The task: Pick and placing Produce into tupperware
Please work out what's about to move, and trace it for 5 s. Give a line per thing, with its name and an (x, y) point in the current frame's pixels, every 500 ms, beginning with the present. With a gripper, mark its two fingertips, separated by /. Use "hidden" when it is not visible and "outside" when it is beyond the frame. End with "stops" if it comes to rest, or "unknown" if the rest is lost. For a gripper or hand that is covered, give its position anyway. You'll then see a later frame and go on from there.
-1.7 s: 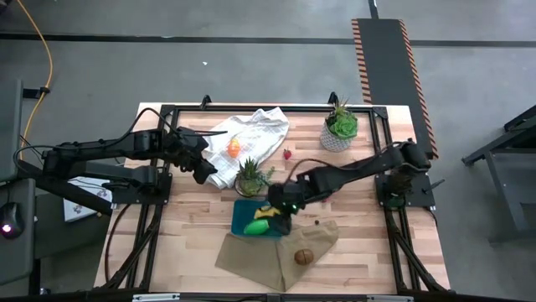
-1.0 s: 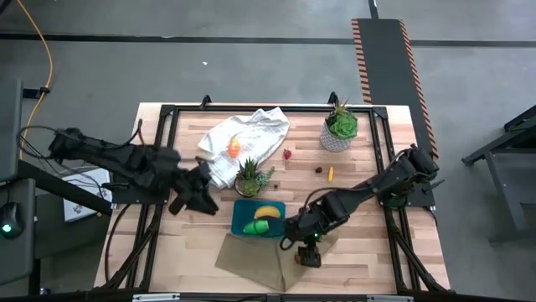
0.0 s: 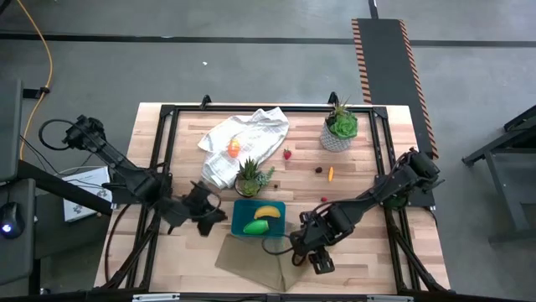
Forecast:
robot's left gripper: (227, 212)/(229, 216) (218, 170)/(222, 172) (219, 152)/(223, 154) (218, 152)/(223, 154) (220, 153)/(224, 155) (220, 153)/(224, 155) (219, 153)/(224, 155) (219, 153)/(224, 155) (219, 153)/(224, 155) (220, 155)/(224, 157) (215, 162)/(219, 164)
robot's right gripper: (310, 258)/(306, 244) (308, 263)/(304, 249) (304, 265)/(300, 250) (305, 266)/(301, 252) (307, 268)/(303, 252) (305, 266)/(302, 248) (305, 267)/(301, 248) (306, 264)/(303, 249) (305, 263)/(303, 249) (289, 266)/(287, 251) (280, 259)/(280, 244)

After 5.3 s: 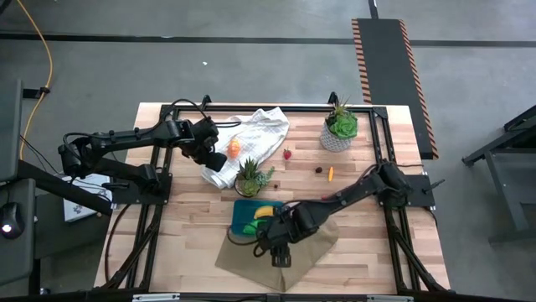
robot's left gripper: (215, 165)/(219, 166) (215, 165)/(219, 167) (216, 164)/(220, 166) (218, 163)/(222, 165) (218, 163)/(222, 165) (218, 163)/(222, 165) (218, 163)/(222, 165) (218, 163)/(222, 165) (218, 162)/(222, 165) (227, 155)/(230, 158) (225, 131)/(233, 137)
robot's right gripper: (272, 248)/(273, 233) (263, 233)/(265, 219) (254, 221)/(258, 208) (250, 219)/(253, 206) (248, 218)/(251, 205) (249, 220)/(251, 207) (249, 223)/(252, 208) (249, 221)/(252, 206) (254, 196)/(261, 181) (282, 155)/(294, 142) (300, 146)/(311, 132)

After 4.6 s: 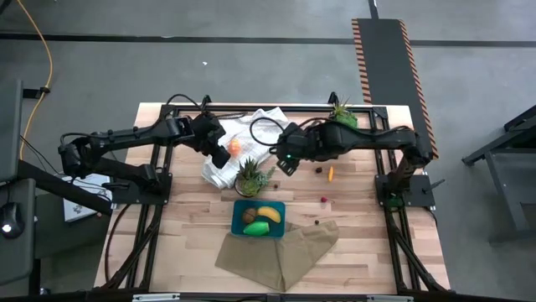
robot's left gripper: (225, 151)/(228, 155) (225, 129)/(234, 134) (229, 130)/(238, 132) (228, 137)/(238, 139) (225, 135)/(240, 137) (227, 136)/(240, 138) (229, 142)/(241, 145) (225, 147)/(237, 150) (230, 147)/(241, 148) stops
robot's right gripper: (288, 152)/(300, 139) (302, 143)/(313, 129) (318, 148)/(325, 133) (326, 155)/(331, 140) (326, 156)/(331, 140) (324, 154)/(330, 139) stops

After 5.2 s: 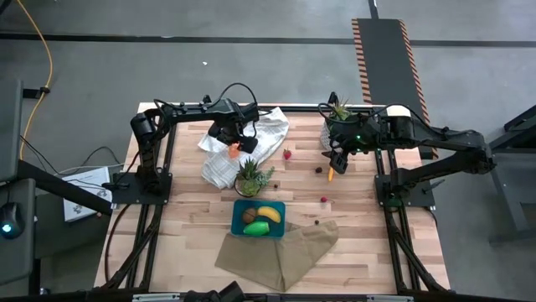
robot's left gripper: (231, 145)/(241, 150) (231, 145)/(241, 150) (231, 148)/(241, 152) (231, 147)/(241, 152) (233, 148)/(240, 152) (233, 148)/(240, 152) (233, 149)/(240, 152) (236, 145)/(243, 148) (241, 136)/(247, 140) (238, 136)/(247, 140) (237, 140)/(247, 145)

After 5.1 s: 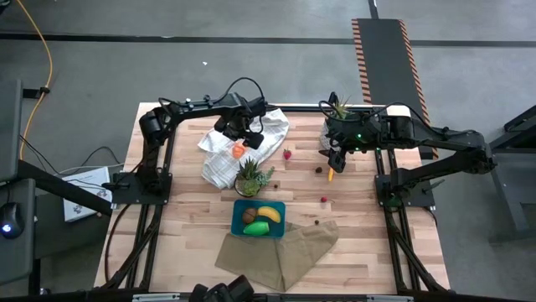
orange toy fruit: (239, 149) (239, 149) (239, 149) (238, 150) (239, 147) (244, 139) (250, 134) (257, 155) (257, 181) (253, 200) (250, 215)
robot's left gripper: (236, 141)/(246, 146) (237, 144)/(246, 149) (237, 144)/(245, 148) (237, 144)/(245, 148) (235, 146)/(242, 150) (244, 129)/(251, 134) (247, 124)/(255, 129) (259, 149)/(265, 156) (260, 174)/(265, 182) (258, 191)/(261, 201) (257, 194)/(260, 205)
robot's right gripper: (319, 151)/(325, 137) (319, 151)/(325, 137) (319, 151)/(325, 137) (319, 151)/(325, 137) (319, 151)/(325, 137) (319, 151)/(325, 137) (319, 151)/(325, 137) (320, 152)/(326, 137) (329, 161)/(334, 146) (333, 167)/(338, 152) (328, 170)/(335, 157)

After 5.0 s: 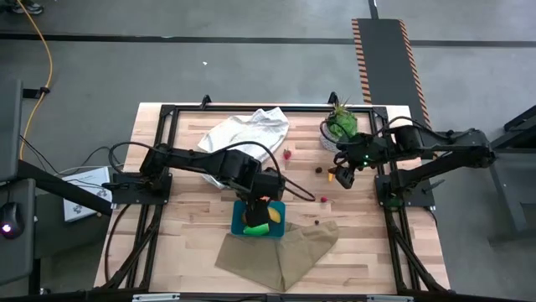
orange toy fruit: (250, 215) hidden hidden hidden (269, 220) (270, 220) (271, 221) stops
robot's left gripper: (257, 194)/(260, 205) (257, 195)/(259, 207) (259, 198)/(261, 209) (256, 208)/(257, 219) (263, 211)/(264, 221) (262, 210)/(263, 222) (265, 210)/(267, 222) (266, 209)/(267, 221) (264, 207)/(266, 223) (266, 184)/(270, 197) (248, 144)/(255, 154)
robot's right gripper: (328, 170)/(335, 157) (328, 175)/(336, 163) (328, 175)/(337, 163) (328, 175)/(337, 163) (328, 175)/(337, 163) (328, 174)/(337, 162) (328, 174)/(337, 162) (328, 174)/(337, 162) (328, 173)/(337, 161) (322, 172)/(331, 161) (306, 170)/(314, 159)

